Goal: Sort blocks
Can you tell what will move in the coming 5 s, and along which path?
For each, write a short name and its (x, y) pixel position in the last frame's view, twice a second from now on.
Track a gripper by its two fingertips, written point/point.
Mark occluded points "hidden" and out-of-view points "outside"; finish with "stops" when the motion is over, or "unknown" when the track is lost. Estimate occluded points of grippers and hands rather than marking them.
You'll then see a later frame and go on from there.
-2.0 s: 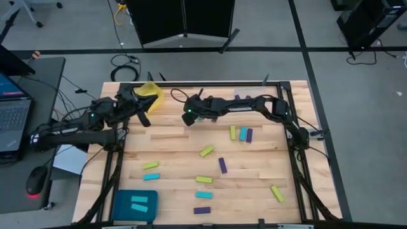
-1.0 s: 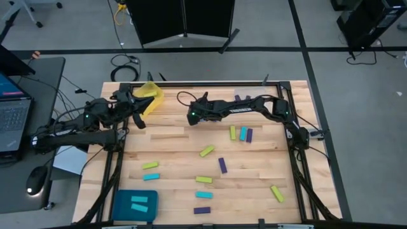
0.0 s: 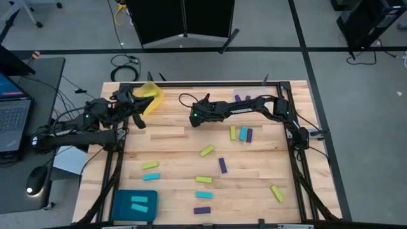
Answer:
teal block: hidden hidden hidden hidden (140, 186) (138, 190) (137, 194) stops
robot's left gripper: (154, 97)/(154, 98) (153, 97)/(154, 98) (153, 96)/(153, 97) (154, 99)/(154, 99) (155, 103)/(155, 103) (155, 104)/(155, 104) (156, 104)/(156, 104) (157, 107)/(157, 107) (161, 111)/(161, 111) (181, 117)/(182, 118) (202, 132)/(204, 137)
robot's right gripper: (201, 118)/(205, 116) (199, 117)/(203, 115) (174, 131)/(176, 128) (155, 157)/(156, 153) (142, 193)/(142, 188) (149, 203)/(148, 197) (147, 201)/(146, 188) (142, 179)/(142, 177) (179, 143)/(179, 143) (225, 125)/(225, 125) (241, 123)/(242, 123)

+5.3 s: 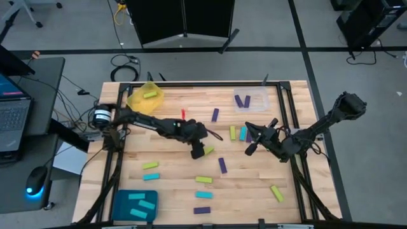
lime green block: (207, 151) (207, 151) (207, 151) (207, 151) (207, 150) (208, 149) hidden hidden hidden (149, 107) (149, 107)
robot's left gripper: (203, 138)/(205, 145) (205, 143)/(207, 154) (206, 144)/(209, 155) (206, 145)/(208, 156) (205, 147)/(206, 151) (207, 136)/(208, 140) (178, 97)/(181, 101) (151, 88)/(155, 90) (144, 92)/(149, 96) (154, 88)/(164, 96) (175, 90)/(181, 100)
robot's right gripper: (246, 123)/(246, 122) (246, 123)/(246, 122) (246, 123)/(246, 122) (246, 122)/(246, 122) (246, 122)/(247, 122) (247, 122)/(247, 121) (247, 121)/(247, 121) (246, 122)/(246, 121) (245, 123)/(246, 122) (244, 125)/(245, 124) (219, 144)/(219, 144)

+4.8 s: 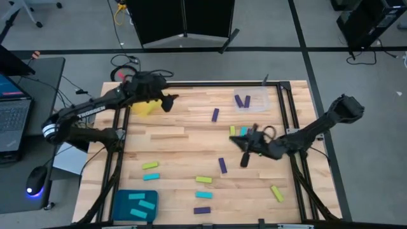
purple block: (223, 165) hidden hidden hidden hidden hidden hidden (243, 102) hidden (242, 101) (242, 101)
robot's left gripper: (172, 86)/(179, 96) (176, 94)/(181, 104) (176, 96)/(180, 106) (175, 96)/(180, 106) (175, 96)/(180, 106) (176, 95)/(181, 105) (176, 96)/(181, 105) (176, 97)/(181, 107) (180, 100)/(184, 109) (191, 98)/(195, 108) (182, 105)/(186, 116)
robot's right gripper: (229, 138)/(229, 137) (219, 150)/(221, 148) (218, 163)/(225, 156) (220, 163)/(227, 158) (222, 162)/(225, 160) (220, 139)/(224, 136) (242, 94)/(247, 92) (245, 90)/(254, 87) (234, 92)/(244, 86) (219, 114)/(226, 108) (210, 121)/(217, 115)

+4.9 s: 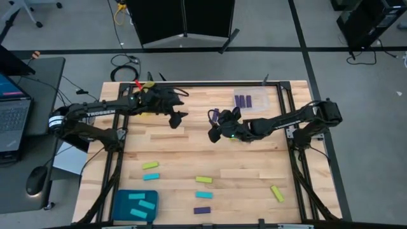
lime green block: (150, 165) (150, 165) (150, 165) hidden hidden hidden hidden hidden hidden (146, 102) hidden
robot's left gripper: (184, 104)/(188, 114) (168, 123)/(170, 134) (154, 147)/(153, 159) (152, 156)/(152, 167) (151, 158)/(152, 170) (151, 158)/(152, 166) (155, 158)/(155, 162) (159, 116)/(162, 119) (147, 91)/(151, 94) (149, 90)/(157, 95) (176, 109)/(179, 117)
robot's right gripper: (209, 121)/(217, 115) (209, 131)/(215, 123) (210, 131)/(215, 123) (210, 131)/(215, 123) (210, 131)/(215, 123) (210, 131)/(215, 123) (210, 131)/(215, 124) (209, 130)/(213, 124) (208, 134)/(212, 127) (208, 135)/(212, 128) (207, 151)/(209, 142)

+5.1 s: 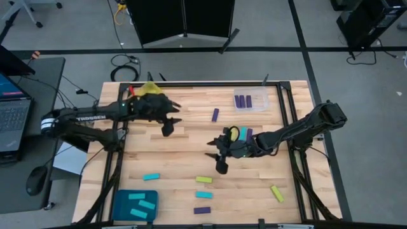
lime green block: (203, 179) (203, 179) (203, 179) (203, 178) (195, 161) (174, 129) (152, 96) (154, 80) (153, 81) stops
robot's left gripper: (180, 111)/(182, 120) (179, 117)/(181, 126) (179, 119)/(182, 128) (179, 119)/(182, 128) (166, 112)/(168, 121) (153, 106)/(155, 116) (144, 109)/(143, 121) stops
robot's right gripper: (205, 154)/(207, 144) (204, 183)/(204, 173) (206, 187)/(206, 176) (208, 181)/(208, 176) (200, 169)/(201, 164) (175, 131)/(176, 126) (151, 99)/(153, 95) (154, 81)/(157, 78) (153, 84)/(155, 82) (153, 87)/(156, 85) (154, 88)/(156, 86)

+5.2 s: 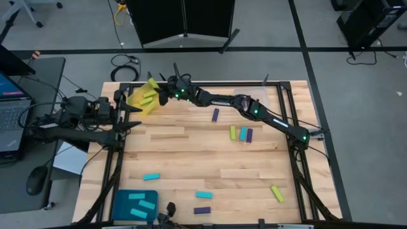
lime green block: (154, 85) (155, 87) (155, 87) (154, 88) (153, 93) stops
robot's left gripper: (143, 111)/(142, 123) (143, 111)/(142, 122) (143, 111)/(142, 122) (143, 111)/(142, 122) (143, 111)/(142, 122) (144, 110)/(143, 122) (144, 108)/(144, 119) (155, 107)/(157, 117) (187, 108)/(192, 115) (208, 110)/(213, 116) (211, 107)/(220, 116)
robot's right gripper: (154, 88)/(157, 86) (155, 91)/(157, 89) (155, 92)/(157, 90) (155, 92)/(158, 89) (154, 93)/(157, 89) (150, 89)/(153, 83) (147, 88)/(147, 87) (178, 94)/(178, 94) (223, 103)/(223, 103) (240, 112)/(240, 111) (241, 113)/(241, 112)

